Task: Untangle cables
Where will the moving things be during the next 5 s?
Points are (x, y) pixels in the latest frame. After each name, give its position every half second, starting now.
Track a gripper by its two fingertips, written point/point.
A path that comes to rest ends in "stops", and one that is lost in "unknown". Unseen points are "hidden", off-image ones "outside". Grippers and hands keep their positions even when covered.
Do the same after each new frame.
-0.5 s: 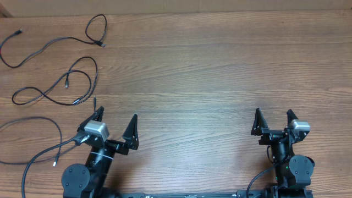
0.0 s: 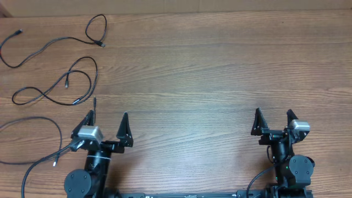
robot's left gripper: (94, 110)/(126, 113) (91, 111)/(123, 112) (97, 111)/(126, 111) (100, 116)/(128, 115) (98, 115)/(128, 117) stops

